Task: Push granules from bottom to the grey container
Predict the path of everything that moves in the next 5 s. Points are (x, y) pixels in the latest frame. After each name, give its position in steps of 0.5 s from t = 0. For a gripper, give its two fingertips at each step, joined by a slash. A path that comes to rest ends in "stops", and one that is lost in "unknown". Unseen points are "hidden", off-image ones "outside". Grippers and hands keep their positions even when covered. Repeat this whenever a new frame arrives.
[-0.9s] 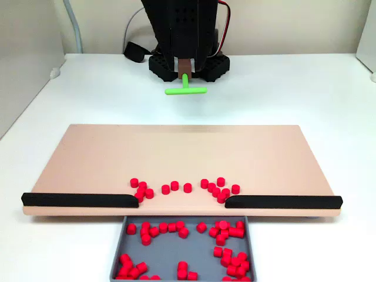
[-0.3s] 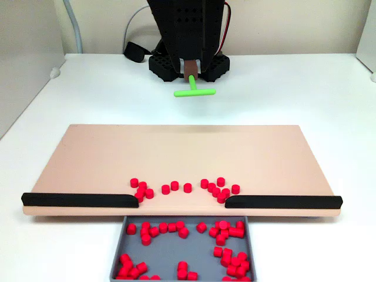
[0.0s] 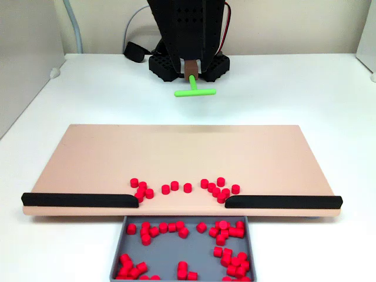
green T-shaped pusher with brown handle: (193, 80) (189, 80) (184, 81) (182, 82) (182, 83) (181, 105) (180, 125) (180, 139) (179, 148) (175, 157) (174, 170)
red cylindrical granule: (166, 189) (166, 189) (166, 189) (166, 189) (166, 189) (166, 189) (166, 189) (166, 189) (166, 189) (166, 190) (165, 199)
red cylindrical granule: (175, 186) (175, 186) (175, 186) (175, 186) (175, 186) (175, 186) (175, 186) (175, 186) (175, 186) (174, 187) (173, 201)
red cylindrical granule: (187, 187) (187, 187) (187, 187) (187, 187) (187, 187) (187, 187) (187, 187) (187, 187) (187, 187) (187, 188) (187, 197)
black robot gripper: (181, 71)/(201, 71) (177, 71)/(198, 71) (173, 72)/(194, 72) (172, 72)/(192, 72) (170, 74)/(190, 74) (170, 94)/(190, 94) (169, 112)/(190, 112) (169, 125)/(191, 125) (169, 134)/(191, 134) (165, 144)/(187, 144) (164, 155)/(187, 155)

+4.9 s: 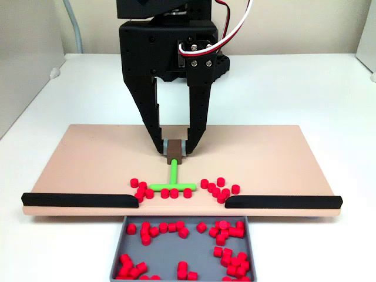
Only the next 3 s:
green T-shaped pusher with brown handle: (173, 167) (176, 184) (179, 192) (178, 124) (177, 79) (183, 70) (189, 68)
red cylindrical granule: (149, 194) (136, 225) (126, 249) stops
red cylindrical granule: (165, 193) (163, 223) (162, 247) stops
red cylindrical granule: (174, 193) (172, 234) (170, 267) stops
red cylindrical granule: (187, 193) (188, 214) (188, 231) stops
black robot gripper: (163, 152)/(186, 152) (165, 168)/(190, 168) (167, 174)/(194, 174) (165, 111)/(192, 111) (166, 71)/(189, 71) (173, 63)/(194, 63) (179, 61)/(200, 61)

